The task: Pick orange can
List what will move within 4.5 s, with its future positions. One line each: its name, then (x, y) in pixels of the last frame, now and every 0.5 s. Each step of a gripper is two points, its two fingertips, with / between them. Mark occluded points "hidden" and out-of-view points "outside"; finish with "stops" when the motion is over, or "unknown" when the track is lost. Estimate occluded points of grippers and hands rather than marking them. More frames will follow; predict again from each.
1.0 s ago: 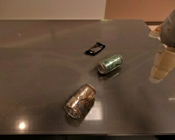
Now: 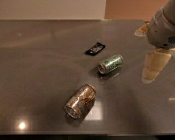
orange can: (80, 101) (80, 101) (80, 101) (80, 101) (80, 101) (80, 101) (80, 101) (80, 102) (79, 98) (80, 91)
robot gripper: (135, 34)/(146, 82) (113, 39)/(133, 85) (89, 46)/(120, 90) (77, 58)/(114, 97) (69, 70)/(111, 103) (68, 78)/(109, 107) (71, 86)/(104, 107) (76, 90)/(96, 104) (78, 88)/(94, 99) (78, 81)/(95, 92)

